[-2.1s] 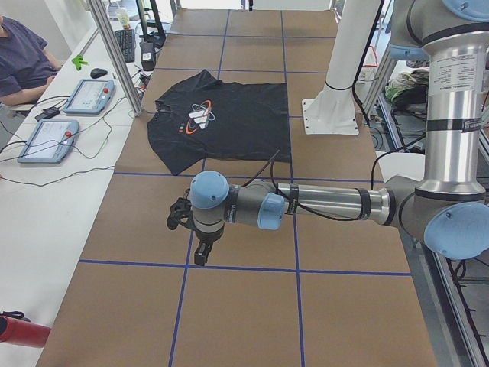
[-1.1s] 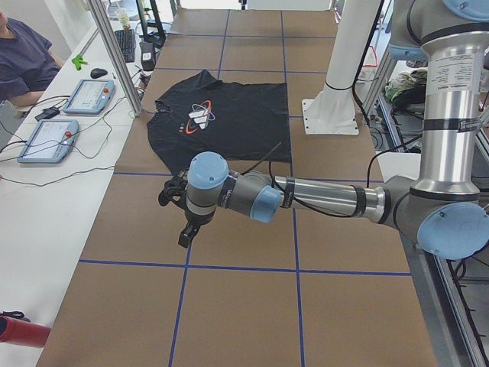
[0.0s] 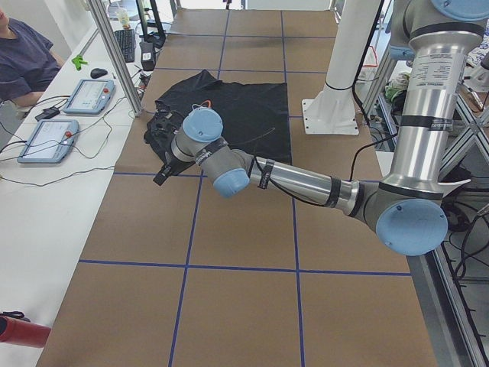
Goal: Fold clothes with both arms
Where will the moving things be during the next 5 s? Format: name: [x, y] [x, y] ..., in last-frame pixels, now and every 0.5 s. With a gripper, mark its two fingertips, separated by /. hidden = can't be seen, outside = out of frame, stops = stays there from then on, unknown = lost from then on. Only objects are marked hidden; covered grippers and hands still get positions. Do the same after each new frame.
robot's left gripper: [160, 179]/[177, 160] [161, 158]/[178, 142] [164, 160]/[172, 142] [167, 170]/[172, 153] [168, 176]/[173, 160] [167, 174]/[172, 163] [170, 174]/[175, 164] [172, 175]/[175, 167] [172, 174]/[174, 169] stops
robot's right gripper: [227, 10]/[224, 4] [224, 17]/[222, 11] [219, 29]/[218, 23] [216, 37]/[215, 31] stops

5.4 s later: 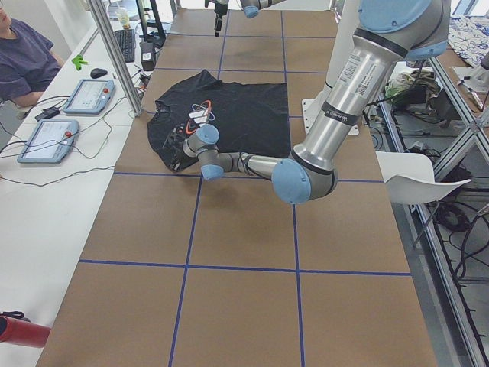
robot's left gripper: [171, 165]/[171, 165] [166, 145]/[166, 145] [177, 127]/[177, 127] [192, 119]/[192, 119] [194, 120]/[194, 116] [192, 120]/[195, 106] stops
robot's right gripper: [216, 37]/[216, 31] [216, 37]/[216, 31] [216, 37]/[216, 31] [216, 37]/[216, 31] [217, 37]/[216, 31] [213, 41]/[213, 35] [203, 60]/[205, 54] [203, 69]/[205, 63] [204, 72]/[206, 67] [204, 73]/[206, 70] [204, 72]/[205, 71]

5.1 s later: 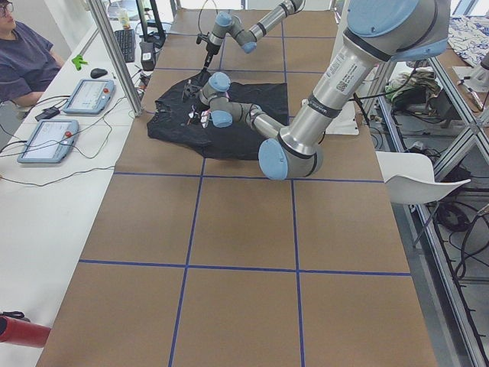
robot's left gripper: [192, 122]/[196, 106] [190, 122]/[195, 107] [186, 131]/[193, 116] [186, 132]/[194, 117] [186, 132]/[194, 117] [187, 131]/[195, 116] [199, 136]/[206, 120] [234, 144]/[238, 126] [267, 151]/[268, 134] [284, 162]/[283, 145] [289, 162]/[289, 148]
robot's right gripper: [204, 71]/[204, 71] [199, 68]/[199, 68] [191, 75]/[191, 75] [188, 89]/[188, 89] [190, 94]/[190, 93] [191, 93]/[195, 86] [211, 78]/[215, 70] [240, 72]/[243, 65] [263, 71]/[265, 64] [270, 70]/[272, 63] [270, 70]/[272, 63]

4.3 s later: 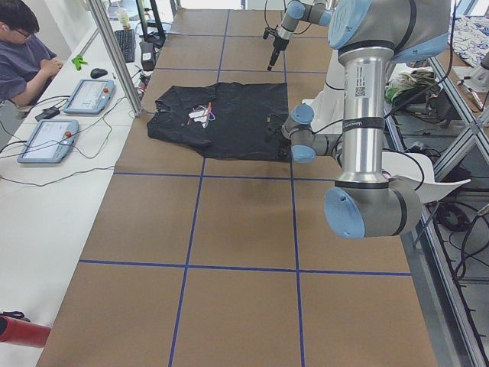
robot's left gripper: [277, 158]/[277, 140] [288, 163]/[288, 146] [289, 162]/[289, 151] [289, 163]/[289, 152] [289, 158]/[289, 158] [289, 156]/[289, 156] [289, 154]/[289, 153] [289, 148]/[289, 148] stops
robot's right gripper: [268, 71]/[270, 64] [270, 70]/[272, 63] [270, 70]/[272, 63] [270, 70]/[272, 63] [270, 70]/[272, 63] [273, 72]/[275, 65] [277, 77]/[279, 69] [280, 82]/[281, 74] [283, 85]/[284, 80] stops

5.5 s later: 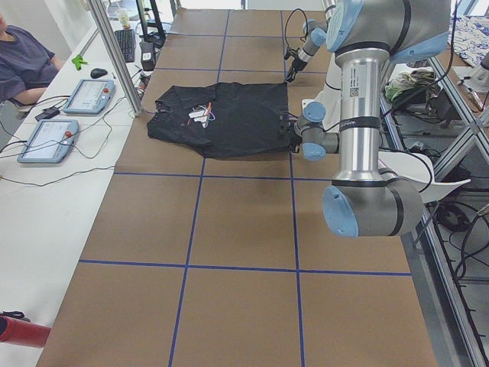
black printed T-shirt: [222, 119] [222, 118] [231, 116] [241, 115] [244, 115] [239, 117] [233, 119] [229, 120] [226, 119] [223, 119] [222, 118]
robot's left gripper: [290, 147]/[290, 147] [290, 145]/[290, 144] [294, 129]/[294, 128] [312, 107]/[312, 106] [316, 102]/[316, 101] [283, 111]/[283, 111] [255, 111]/[255, 111] [229, 113]/[229, 113] [217, 118]/[217, 118] [206, 126]/[206, 126] [198, 131]/[198, 131]
robot's right gripper: [284, 85]/[284, 84] [282, 83]/[282, 83] [283, 76]/[283, 76] [299, 64]/[299, 64] [306, 59]/[306, 59] [286, 58]/[286, 58] [262, 57]/[262, 57] [246, 54]/[246, 54] [231, 60]/[231, 60] [219, 62]/[219, 61] [206, 62]/[207, 62]

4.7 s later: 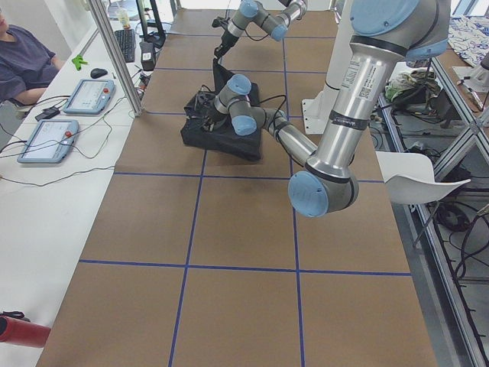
robot's left gripper: [203, 129]/[203, 128] [196, 133]/[196, 133] [190, 143]/[191, 143] [189, 150]/[189, 149] [185, 150]/[185, 149] [181, 148]/[181, 148] [181, 149]/[181, 148] [181, 148]/[185, 139] [198, 152]/[205, 137] [224, 160]/[232, 144] [239, 161]/[245, 146]
robot's right gripper: [214, 62]/[214, 62] [203, 62]/[203, 62] [200, 68]/[200, 68] [198, 72]/[198, 72] [198, 72]/[198, 72] [199, 71]/[199, 71] [201, 73]/[201, 73] [198, 75]/[204, 70] [209, 67]/[214, 60] [215, 63]/[219, 56] [215, 63]/[219, 56]

